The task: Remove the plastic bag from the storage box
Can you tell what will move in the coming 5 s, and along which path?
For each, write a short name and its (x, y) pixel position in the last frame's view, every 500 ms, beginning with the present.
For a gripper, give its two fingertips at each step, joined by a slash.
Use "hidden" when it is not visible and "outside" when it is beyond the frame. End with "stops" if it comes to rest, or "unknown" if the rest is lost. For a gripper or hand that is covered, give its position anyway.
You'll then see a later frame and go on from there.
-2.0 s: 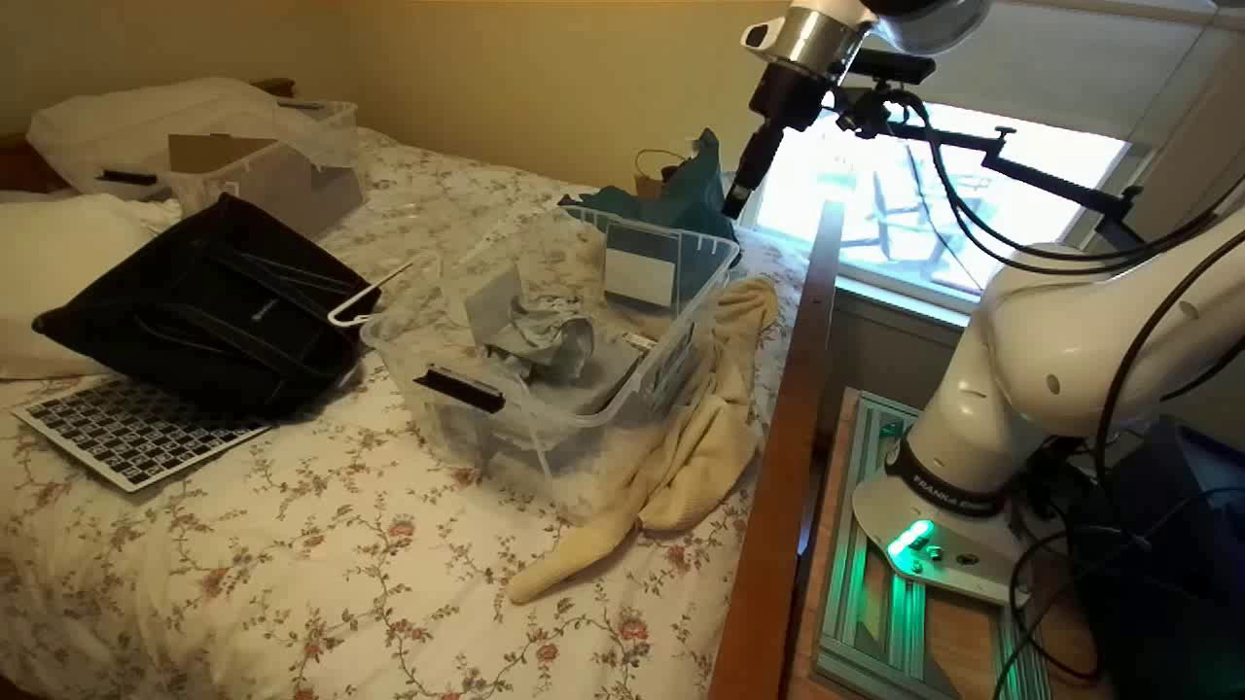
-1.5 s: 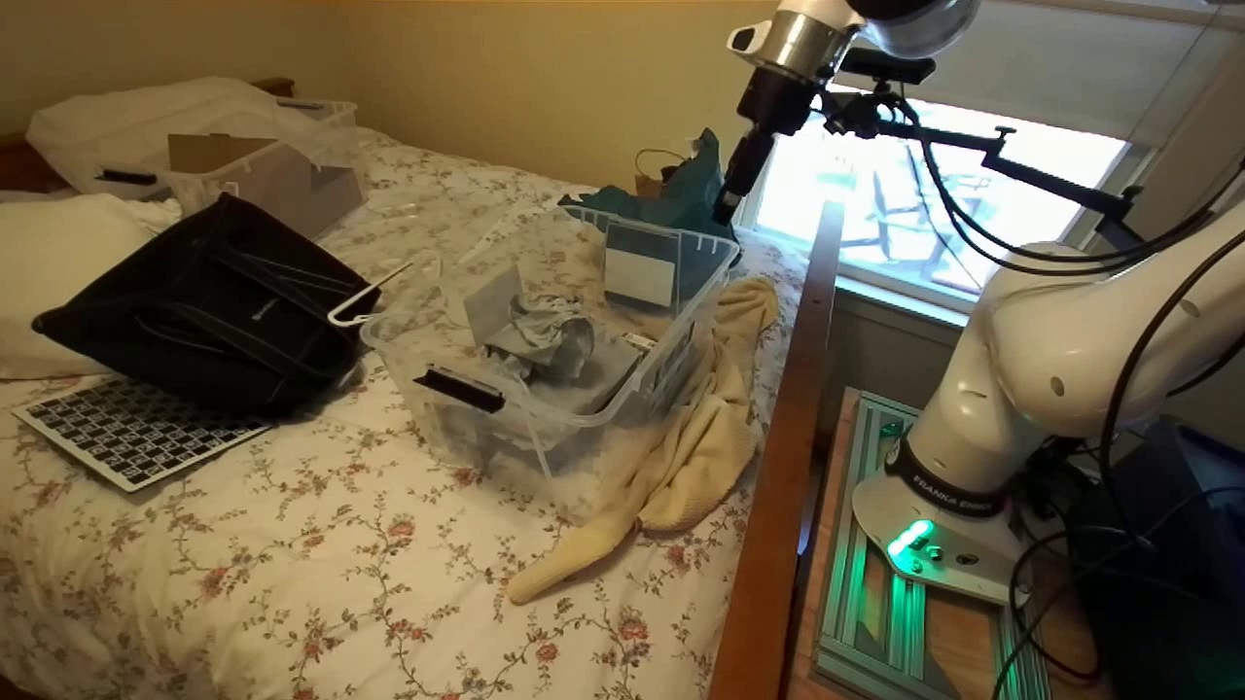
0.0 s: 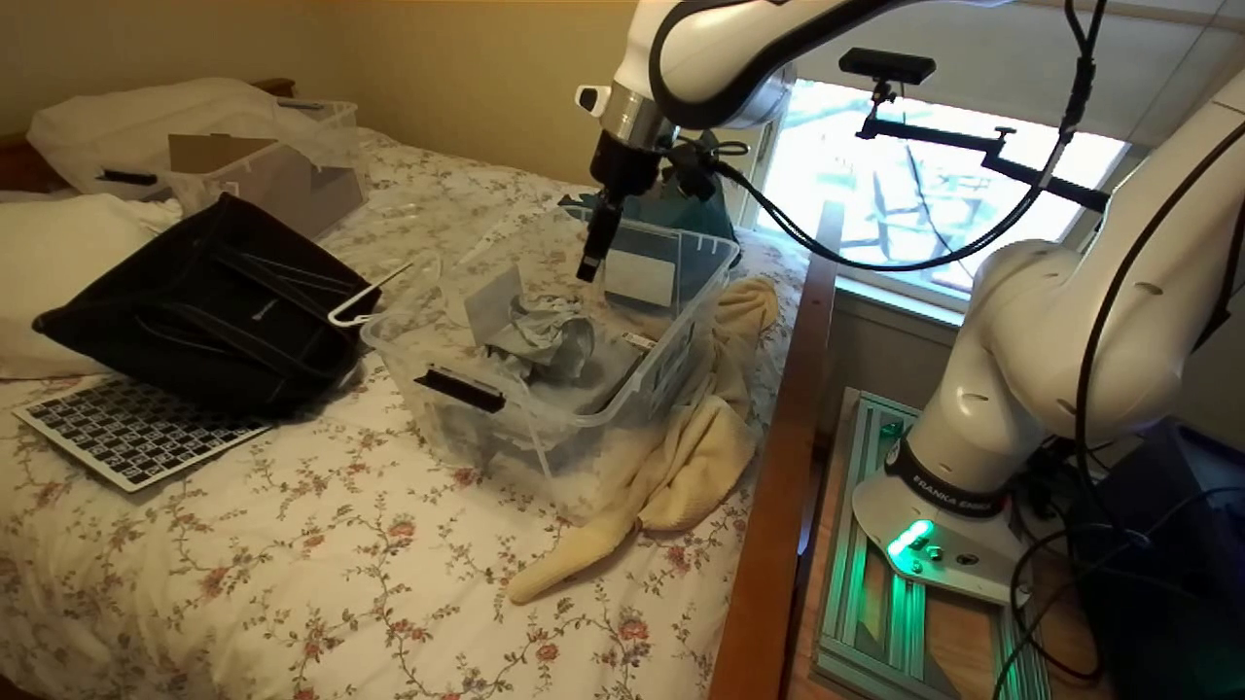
gripper: (591, 250)/(584, 277) (574, 262)/(568, 293) (568, 277)/(567, 313) (564, 289)/(566, 327) (559, 294)/(563, 330) (556, 309)/(559, 325) (562, 327)/(563, 328) (565, 333)/(565, 334) (564, 320)/(564, 321) (564, 291)/(565, 291) (548, 259)/(548, 259)

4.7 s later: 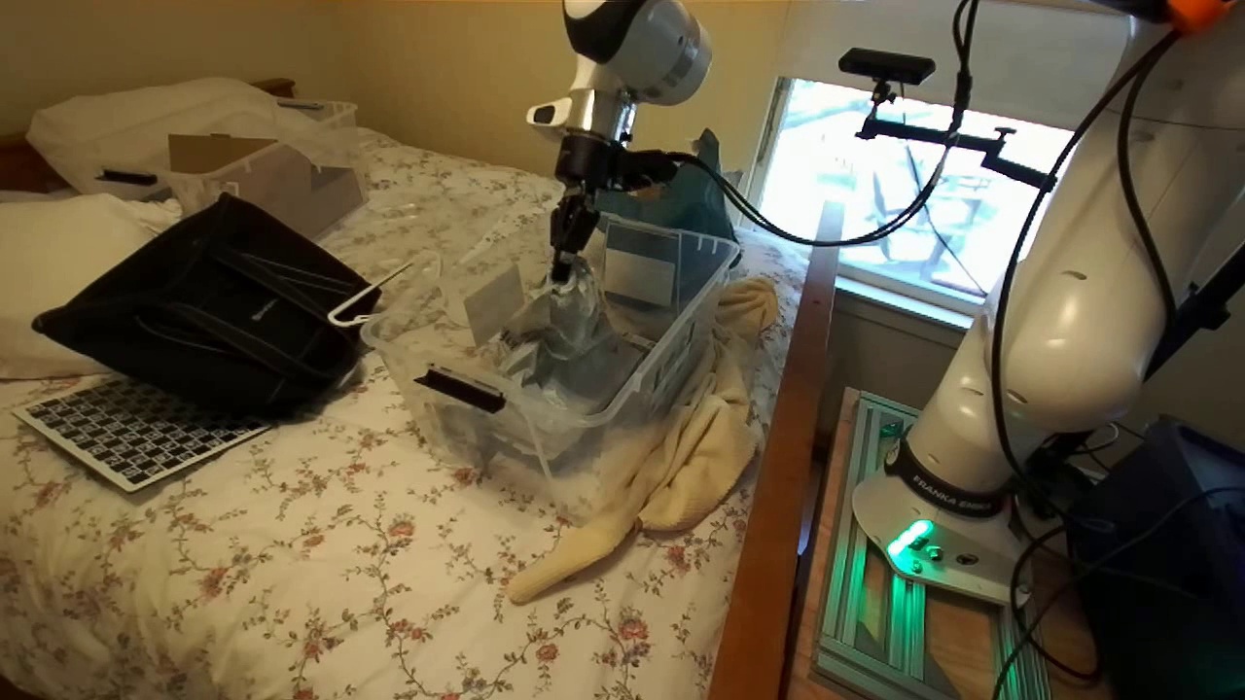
gray plastic bag: (568, 348) (561, 333) (553, 319) (556, 310) (549, 302) (535, 296) (528, 295) (522, 288) (511, 271) (500, 252) (499, 236)
gripper: (560, 281)/(561, 281) (542, 248)/(543, 248) (532, 215)/(532, 215) (526, 183)/(526, 183) (507, 166)/(508, 166) (496, 150)/(496, 150) (498, 154)/(498, 155) (499, 139)/(499, 140) (498, 111)/(498, 111) (486, 67)/(486, 67) (482, 22)/(482, 23)

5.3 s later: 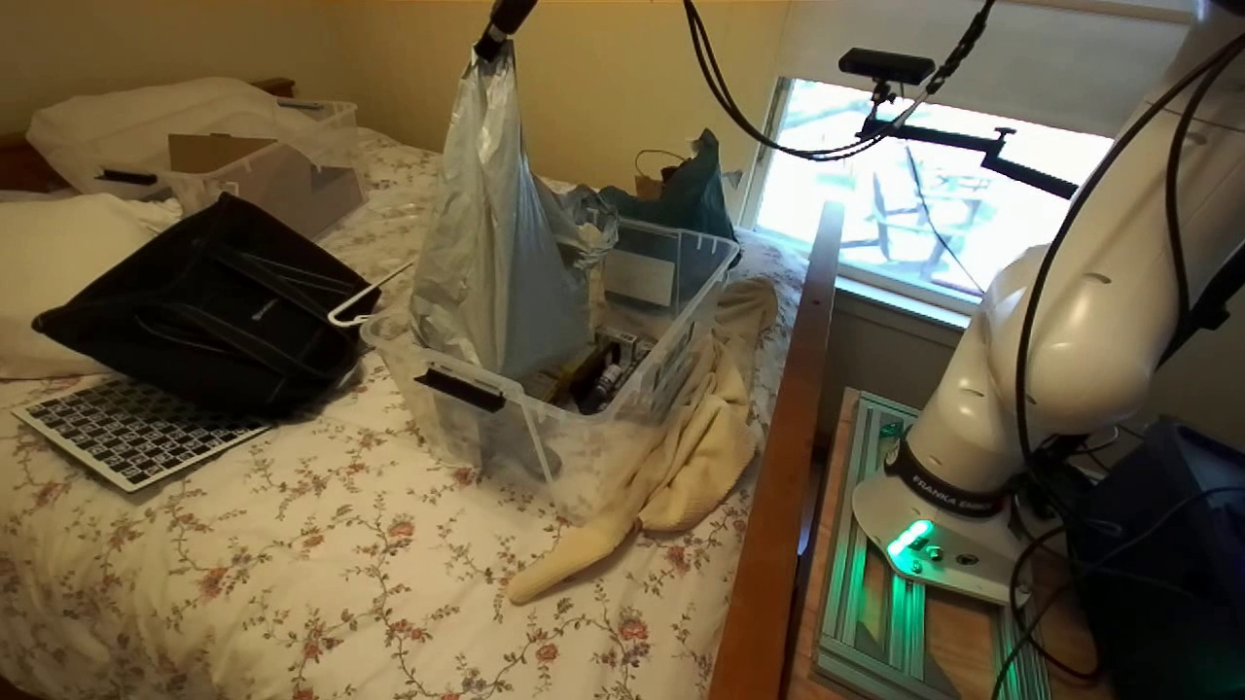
gray plastic bag: (500, 245) (500, 245) (500, 245) (500, 245) (500, 245) (500, 245) (507, 257) (518, 251) (520, 194) (523, 127) (509, 97)
gripper: (485, 55)/(485, 56) (485, 56)/(485, 56) (485, 56)/(485, 56) (485, 56)/(485, 56) (485, 56)/(485, 56) (485, 56)/(485, 56) (492, 87)/(492, 87) (506, 88)/(506, 88) (510, 2)/(510, 3) outside outside

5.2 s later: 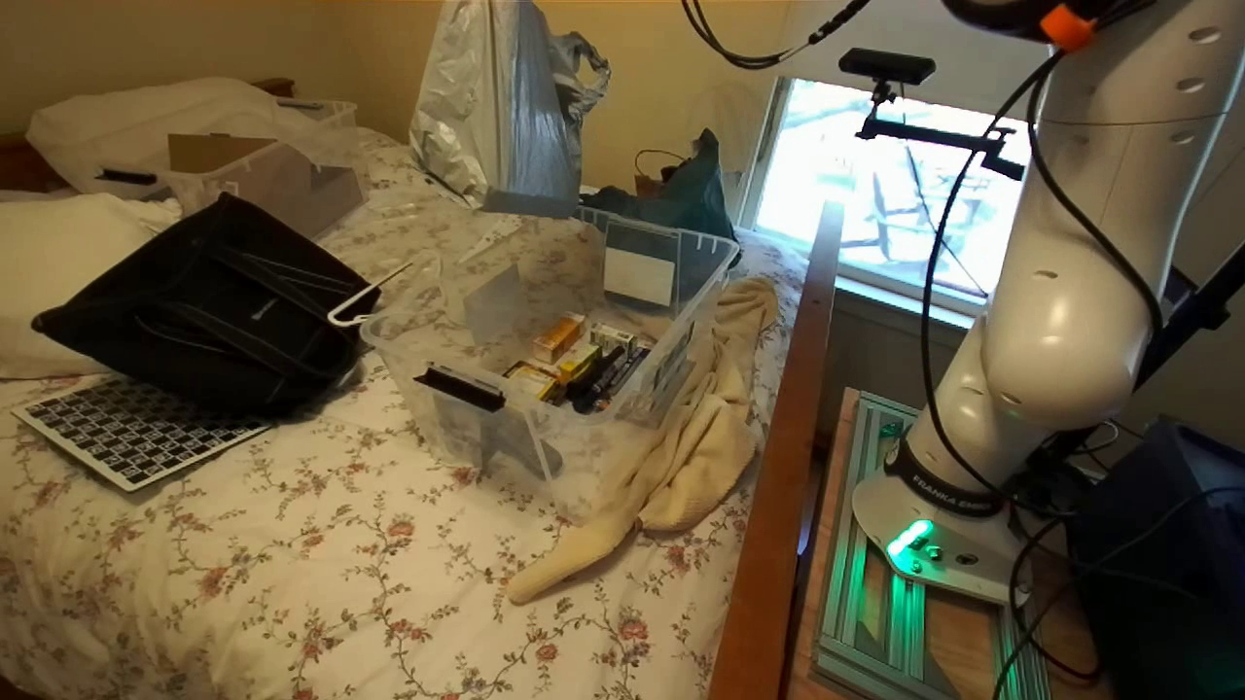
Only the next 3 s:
gray plastic bag: (500, 93) (476, 97) (459, 89) (441, 97) (446, 148) (444, 190) (439, 230)

